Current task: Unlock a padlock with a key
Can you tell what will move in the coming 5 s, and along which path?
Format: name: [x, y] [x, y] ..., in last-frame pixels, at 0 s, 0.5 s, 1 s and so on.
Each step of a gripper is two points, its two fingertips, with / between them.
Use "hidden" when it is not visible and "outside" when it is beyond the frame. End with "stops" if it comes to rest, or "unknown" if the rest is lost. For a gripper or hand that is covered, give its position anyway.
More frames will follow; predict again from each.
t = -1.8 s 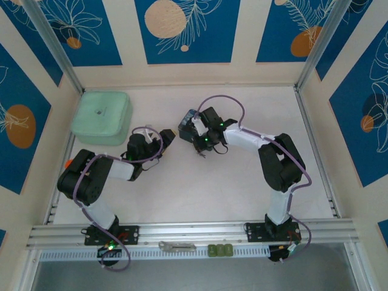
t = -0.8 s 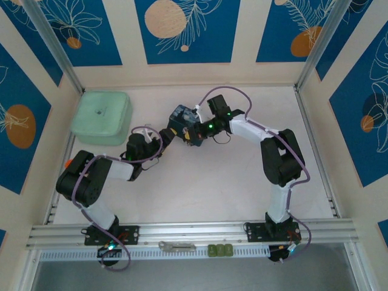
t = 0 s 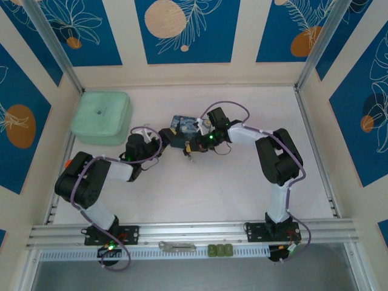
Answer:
left gripper: [176, 132]/[167, 150] [176, 132]/[167, 150] [176, 132]/[167, 150] [176, 132]/[167, 150] [175, 132]/[167, 150] [177, 125]/[168, 143] [178, 121]/[169, 137] [178, 127]/[171, 140] stops
right gripper: [186, 149]/[186, 145] [183, 149]/[183, 146] [184, 153]/[186, 153] [185, 152]/[187, 153] [184, 150]/[187, 151] [188, 154]/[190, 155] [190, 157]/[193, 158] [188, 154]/[191, 156] [185, 154]/[188, 156] [184, 153]/[186, 154] [183, 152]/[184, 151]

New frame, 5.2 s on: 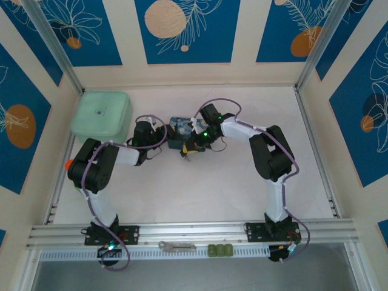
left gripper: [176, 129]/[169, 140] [175, 130]/[169, 140] [175, 130]/[170, 141] [175, 130]/[170, 141] [175, 130]/[170, 140] [175, 130]/[169, 140] [177, 132]/[171, 142] [182, 138]/[177, 147] [185, 143]/[182, 151] [185, 145]/[183, 149] [186, 146]/[185, 149]
right gripper: [183, 152]/[184, 149] [185, 154]/[185, 150] [188, 154]/[185, 149] [189, 150]/[183, 144] [186, 151]/[183, 146] [183, 152]/[182, 148] [182, 153]/[182, 149] [183, 152]/[183, 149] [184, 152]/[184, 149] [185, 152]/[184, 149] [195, 148]/[188, 140]

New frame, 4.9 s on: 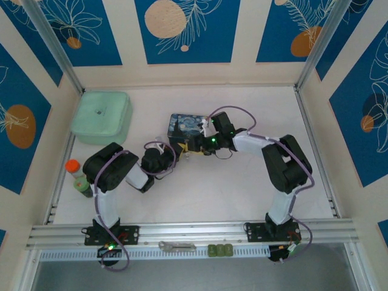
blue painted tin box: [188, 130] [188, 130] [187, 128] [185, 128] [182, 129] [181, 128] [180, 127] [178, 127] [175, 127] stops
small black padlock: [186, 146] [187, 147] [185, 145] [182, 144] [177, 147] [176, 143] [174, 140] [171, 140] [163, 138] [165, 139] [169, 143]
silver keys on a ring: [187, 156] [188, 157] [186, 156] [185, 154] [181, 155] [180, 151] [178, 150] [175, 150] [168, 148] [170, 149] [172, 152]
left gripper: [186, 146]/[184, 149] [186, 146]/[185, 149] [184, 144]/[185, 147] [181, 142]/[182, 145] [176, 145]/[178, 148] [174, 141]/[177, 144] [173, 139]/[176, 141] [169, 138]/[172, 140] [161, 137]/[164, 139] [163, 138]/[166, 139] [167, 142]/[170, 145]
right gripper: [191, 152]/[186, 145] [209, 130]/[197, 123] [208, 131]/[198, 123] [205, 132]/[196, 124] [203, 132]/[195, 124] [203, 130]/[195, 124] [201, 130]/[194, 123] [199, 130]/[192, 124] [197, 130]/[190, 125] [198, 132]/[190, 125] [209, 135]/[192, 127]

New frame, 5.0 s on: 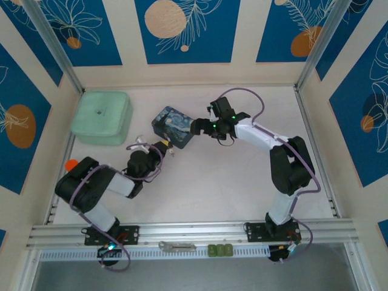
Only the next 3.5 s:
small black padlock: [169, 143] [198, 152] [209, 165] stops
silver keys on a ring: [172, 152] [197, 161] [206, 174] [206, 178] stops
left gripper: [167, 142]/[170, 145] [198, 150]/[198, 153] [210, 161]/[207, 166] [204, 154]/[195, 165] [179, 138]/[162, 147] [141, 133]/[120, 134] [136, 139]/[105, 141] [139, 142]/[108, 141]
right gripper: [209, 135]/[192, 127] [236, 137]/[218, 129] [243, 137]/[225, 127] [244, 137]/[225, 128] [251, 138]/[231, 129] [263, 141]/[244, 133] [269, 144]/[243, 141] [271, 141]/[243, 138]

